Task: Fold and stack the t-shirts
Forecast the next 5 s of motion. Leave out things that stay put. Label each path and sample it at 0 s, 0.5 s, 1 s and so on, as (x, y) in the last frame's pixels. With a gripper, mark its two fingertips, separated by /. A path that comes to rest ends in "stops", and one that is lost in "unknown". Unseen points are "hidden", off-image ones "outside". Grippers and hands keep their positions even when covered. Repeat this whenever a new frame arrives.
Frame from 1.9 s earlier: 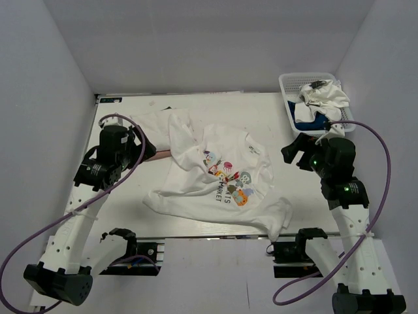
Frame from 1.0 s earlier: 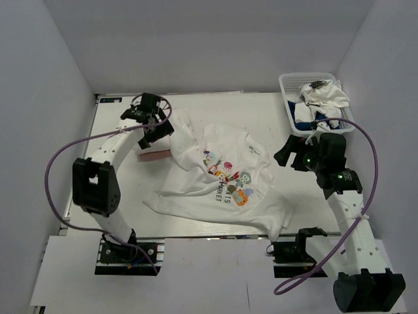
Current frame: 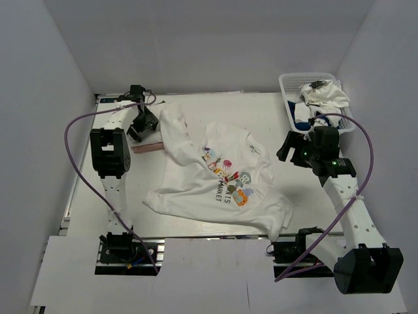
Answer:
white t-shirt with cartoon print: (217, 177) (216, 177) (217, 178) (217, 178) (217, 178) (217, 178) (217, 176) (216, 169) (216, 164) stops
folded white t-shirt: (152, 124) (133, 117) (127, 111) (123, 108) stops
folded pink t-shirt: (156, 132) (136, 123) (128, 117) (125, 115) stops
robot's left gripper: (139, 140)/(153, 130) (115, 131)/(130, 123) (104, 119)/(121, 115) (101, 116)/(117, 109) (103, 102)/(123, 91) (131, 209)/(148, 195) (145, 218)/(155, 208) (148, 202)/(158, 194) (147, 183)/(158, 174) (150, 206)/(160, 197) (161, 198)/(161, 198)
robot's right gripper: (278, 153)/(298, 158) (278, 149)/(298, 154) (279, 146)/(298, 151) (279, 144)/(299, 149) (280, 146)/(299, 152) (277, 188)/(294, 199) (267, 205)/(284, 215) (263, 184)/(280, 194) (264, 144)/(281, 153) (284, 162)/(303, 174) (279, 185)/(297, 197)

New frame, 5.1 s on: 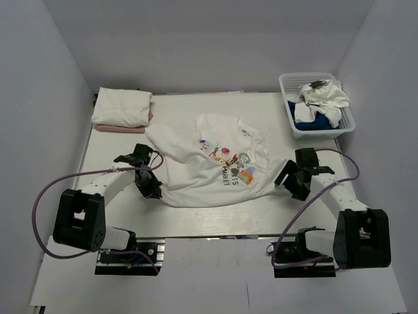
white t-shirt with cartoon print: (216, 164) (219, 151) (224, 126) (236, 136) (230, 138) (229, 113) (228, 96) (219, 128) (223, 128) (216, 149) (214, 156)
robot's left gripper: (161, 197)/(161, 197) (161, 177)/(161, 177) (132, 76)/(132, 76) (96, 70)/(96, 70) (129, 47)/(129, 47) (139, 30)/(139, 30) (140, 77)/(140, 77) (147, 139)/(147, 139) (146, 109)/(146, 109) (145, 188)/(145, 188) (136, 194)/(154, 179)
robot's right gripper: (277, 185)/(292, 195) (290, 169)/(290, 169) (329, 92)/(329, 92) (393, 69)/(394, 69) (340, 39)/(340, 39) outside (306, 68)/(306, 68) (283, 136)/(283, 136) (282, 119)/(282, 119) (272, 187)/(274, 188) (272, 183)/(290, 190)

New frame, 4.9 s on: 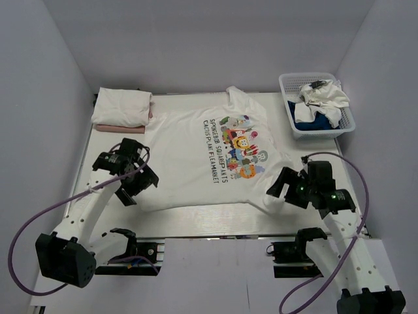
white t-shirt with cartoon print: (214, 156) (214, 156) (214, 156) (213, 155) (210, 153) (209, 152) (209, 154) (211, 159) (213, 162) (213, 162) (210, 165)
robot's left gripper: (136, 202)/(155, 186) (150, 175)/(168, 163) (150, 179)/(168, 169) (146, 175)/(164, 166) (146, 163)/(162, 154) (138, 158)/(156, 147) (129, 170)/(149, 157) (131, 172)/(151, 159) (143, 156)/(162, 146) (142, 170)/(160, 162) (142, 171)/(160, 163)
robot's right gripper: (268, 191)/(285, 199) (278, 178)/(298, 186) (287, 187)/(287, 187) (283, 193)/(300, 201) (268, 168)/(287, 174) (241, 207)/(258, 205) (239, 218)/(257, 217) (233, 208)/(253, 208) (252, 139)/(273, 142) (264, 140)/(272, 141) (235, 140)/(235, 140)

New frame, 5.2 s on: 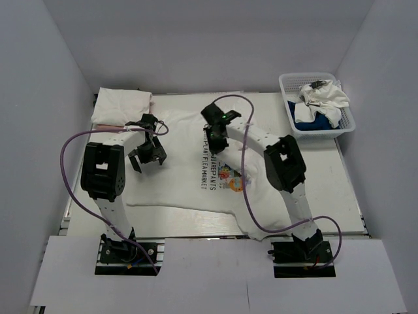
white t-shirt with cartoon print: (209, 166) (210, 166) (211, 165) (212, 163) (213, 162) stops
robot's left gripper: (141, 171)/(159, 164) (140, 172)/(159, 164) (139, 172)/(158, 165) (136, 173)/(154, 166) (134, 173)/(152, 167) (136, 164)/(156, 157) (149, 126)/(167, 120) (155, 138)/(172, 133) (151, 141)/(169, 135) (157, 135)/(175, 130) (167, 162)/(185, 155)
robot's right gripper: (214, 153)/(215, 153) (220, 132)/(239, 133) (230, 138)/(246, 141) (248, 121)/(264, 126) (253, 106)/(268, 110) (243, 95)/(260, 93) (261, 147)/(280, 153) (266, 157)/(283, 165) (280, 157)/(295, 169) (270, 126)/(288, 133) (253, 123)/(270, 127)

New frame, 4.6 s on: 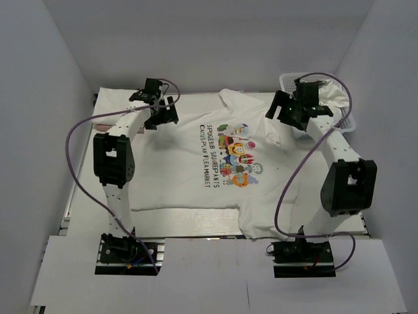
white t-shirt with cartoon print: (216, 160) (216, 161) (215, 162) (215, 162) (214, 162) (216, 159) (219, 152) stops
robot's left gripper: (158, 129)/(176, 124) (167, 179)/(185, 172) (163, 188)/(182, 181) (161, 185)/(181, 179) (156, 161)/(176, 156) (153, 161)/(172, 157) (157, 150)/(175, 146) (144, 150)/(165, 142) (134, 218)/(149, 204) (138, 205)/(148, 192) (145, 200)/(145, 200)
robot's right gripper: (267, 116)/(285, 122) (252, 124)/(268, 128) (258, 118)/(275, 119) (255, 116)/(271, 114) (255, 128)/(275, 130) (261, 161)/(280, 163) (262, 135)/(280, 138) (253, 130)/(273, 131) (272, 180)/(291, 189) (274, 203)/(294, 213) (267, 211)/(287, 220)

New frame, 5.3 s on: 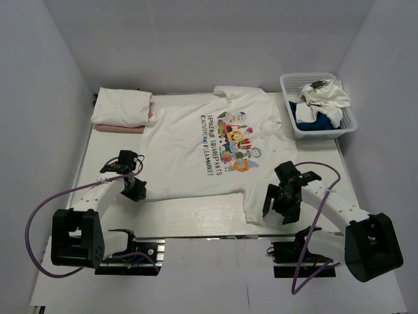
white t-shirt with cartoon print: (219, 151) (219, 151) (218, 150) (216, 157) (217, 151) (218, 144) (219, 140) stops
robot's left gripper: (143, 197)/(143, 197) (144, 198)/(144, 198) (144, 198)/(144, 198) (142, 209)/(142, 209) (143, 185)/(143, 185) (140, 166)/(140, 166) (136, 160)/(146, 147) (135, 155)/(149, 140) (149, 164)/(165, 151) (149, 171)/(165, 160) (148, 173)/(164, 161)
robot's right gripper: (264, 215)/(283, 222) (276, 219)/(276, 219) (277, 194)/(277, 194) (278, 212)/(278, 212) (271, 165)/(271, 165) (269, 128)/(269, 128) (254, 118)/(260, 120) (251, 126)/(270, 128) (246, 139)/(262, 145) (251, 139)/(252, 140) (244, 126)/(244, 126)

